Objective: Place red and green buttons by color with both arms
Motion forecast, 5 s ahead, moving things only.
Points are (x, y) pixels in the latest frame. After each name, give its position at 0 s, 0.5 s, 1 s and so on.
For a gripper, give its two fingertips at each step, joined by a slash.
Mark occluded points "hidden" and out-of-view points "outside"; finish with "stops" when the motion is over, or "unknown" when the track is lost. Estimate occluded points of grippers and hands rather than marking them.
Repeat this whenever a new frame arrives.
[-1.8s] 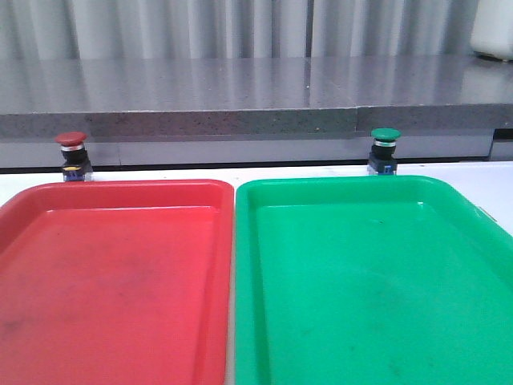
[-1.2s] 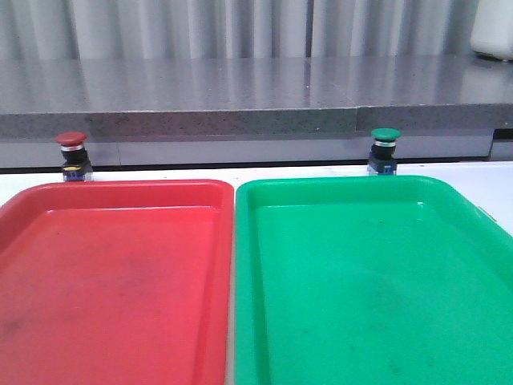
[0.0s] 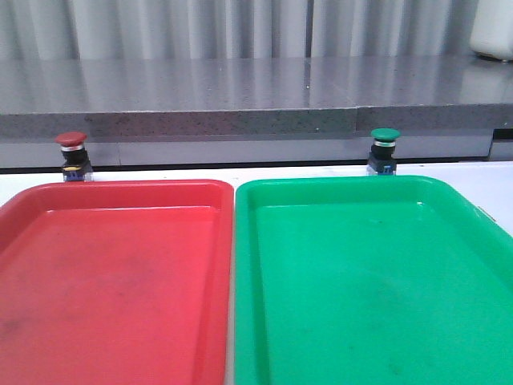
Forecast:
red push button: (75, 158) (75, 158) (75, 158) (75, 158) (75, 158) (75, 158) (74, 156) (70, 155) (70, 190) (69, 225) (69, 253)
robot's left gripper: outside outside outside outside outside/(31, 37) (36, 120)/(91, 121) (65, 129)/(100, 130) (54, 90)/(78, 91) (62, 141)/(92, 139) (67, 197)/(98, 195) (57, 218)/(103, 216)

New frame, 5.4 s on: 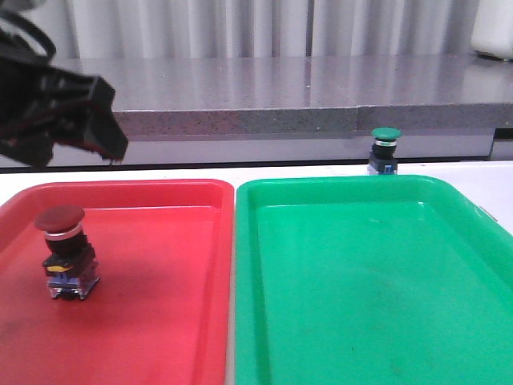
green push button: (384, 153) (384, 153) (384, 153) (384, 153) (384, 153) (385, 153) (385, 153) (383, 132) (382, 162) (386, 241) (386, 245)
robot's left gripper: (48, 122)/(102, 117) outside stops
robot's right gripper: outside outside outside outside outside (370, 115)/(421, 115) (361, 148)/(396, 148) (370, 112)/(395, 112) (342, 145)/(375, 142) (347, 230)/(380, 224) (359, 88)/(414, 90)

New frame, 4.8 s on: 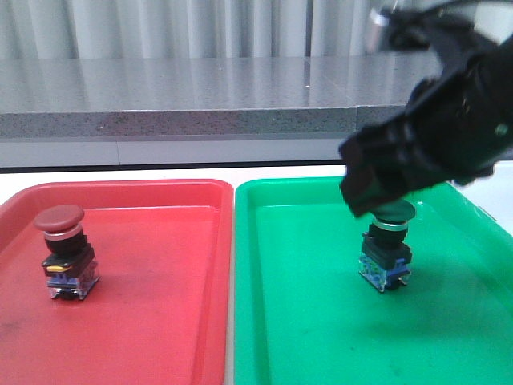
robot's right gripper: (338, 186)/(389, 180) (476, 31)/(488, 32) outside outside stops

